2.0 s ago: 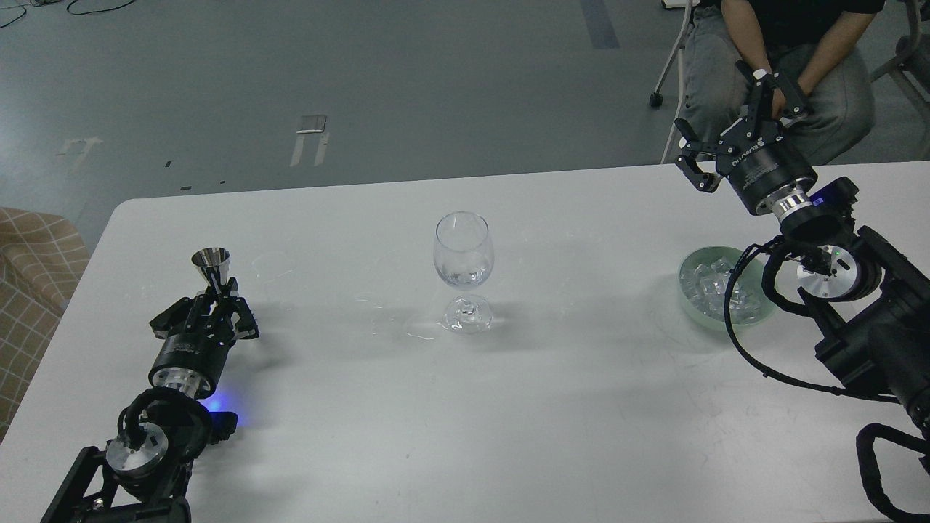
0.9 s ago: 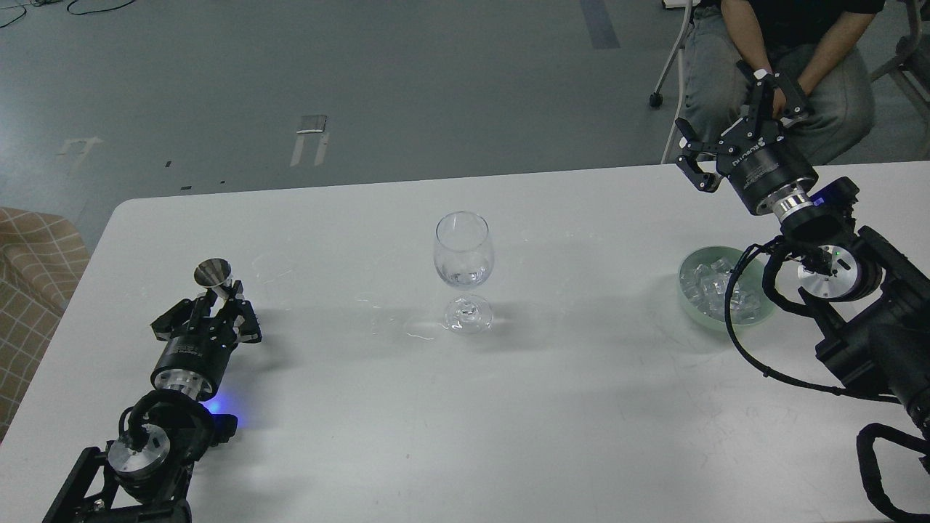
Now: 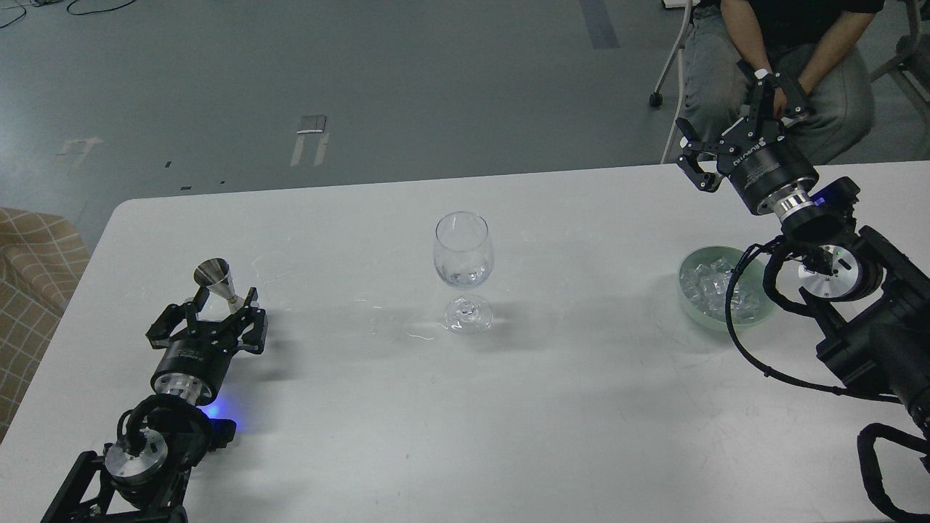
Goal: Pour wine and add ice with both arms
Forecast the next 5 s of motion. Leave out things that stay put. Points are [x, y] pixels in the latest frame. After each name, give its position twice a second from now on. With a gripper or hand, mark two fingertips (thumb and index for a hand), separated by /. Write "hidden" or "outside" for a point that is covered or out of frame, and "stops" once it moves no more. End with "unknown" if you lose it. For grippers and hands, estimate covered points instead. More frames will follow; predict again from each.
robot's left gripper: [205, 290]/[252, 292] [202, 293]/[250, 296] [194, 301]/[244, 304] [174, 310]/[225, 314] [57, 318]/[124, 325] outside/[17, 210] [99, 76]/[151, 136] [215, 85]/[261, 136] [196, 78]/[248, 125] [257, 86]/[304, 133] [281, 91]/[326, 138]
robot's right gripper: [741, 64]/[683, 116] [741, 65]/[683, 117] [743, 66]/[684, 118] [742, 67]/[684, 119] [746, 68]/[688, 120] [746, 67]/[688, 119] [754, 59]/[694, 112] [761, 55]/[701, 108] [781, 47]/[723, 104] [899, 13]/[864, 87] [925, 62]/outside

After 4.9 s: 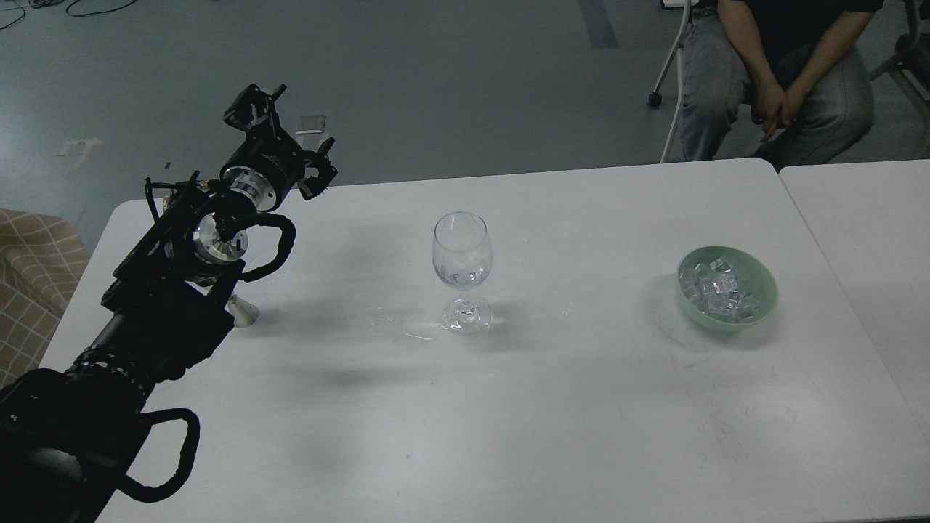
clear ice cube: [722, 282] [722, 282] [722, 282] [722, 282] [722, 282] [722, 282] [722, 282] [722, 282] [717, 259] [660, 143] [594, 54]
hand on the left: [785, 109]/[773, 131] [798, 107]/[786, 133] [802, 82]/[794, 106] [802, 85]/[802, 102] [796, 96]/[799, 113] [794, 100]/[797, 119] [793, 100]/[796, 119] [793, 100]/[796, 119] [793, 100]/[796, 119] outside [793, 100]/[796, 119]
hand on the right: [785, 108]/[780, 128] [790, 106]/[780, 137] [796, 81]/[784, 107] [798, 86]/[781, 103] [794, 95]/[777, 111] [792, 100]/[776, 116] [792, 100]/[776, 116] [792, 100]/[776, 116] [792, 100]/[776, 116] outside [792, 100]/[776, 116]
robot's left gripper: [276, 89]/[321, 136] [302, 97]/[345, 143] stops
robot's right gripper: outside [855, 146]/[912, 157] [756, 237]/[811, 229] [710, 279]/[762, 265] [701, 287]/[743, 278] [703, 289]/[741, 281] [713, 289]/[739, 284] [725, 289]/[725, 289] [729, 265]/[729, 265] [749, 103]/[749, 103] [586, 65]/[586, 65]

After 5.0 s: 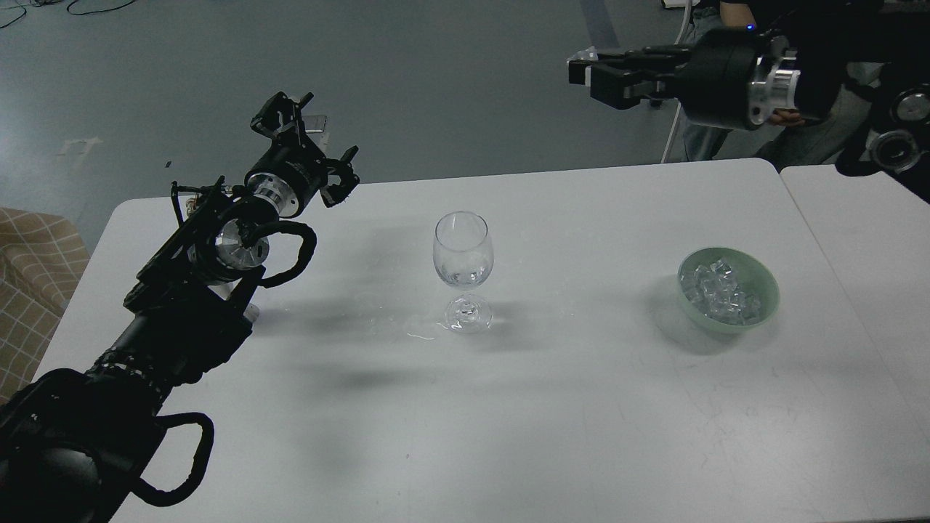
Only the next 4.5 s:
clear ice cube: [584, 57] [481, 161] [449, 200] [448, 213] [451, 218] [454, 218] [462, 249] [466, 269] stops
robot's left gripper: [302, 97]/[344, 145] [303, 97]/[345, 144] [302, 96]/[344, 144] [301, 96]/[343, 144] [300, 95]/[342, 143] [300, 95]/[342, 143] [300, 96]/[342, 143] [298, 94]/[340, 142] [289, 84]/[333, 133] [288, 54]/[339, 104]
robot's right gripper: [570, 71]/[570, 71] [475, 173]/[475, 173] [447, 211]/[447, 211] [444, 222]/[447, 220] [444, 228]/[453, 222] [440, 232]/[466, 216] [428, 238]/[467, 214] [440, 73]/[498, 65] outside outside

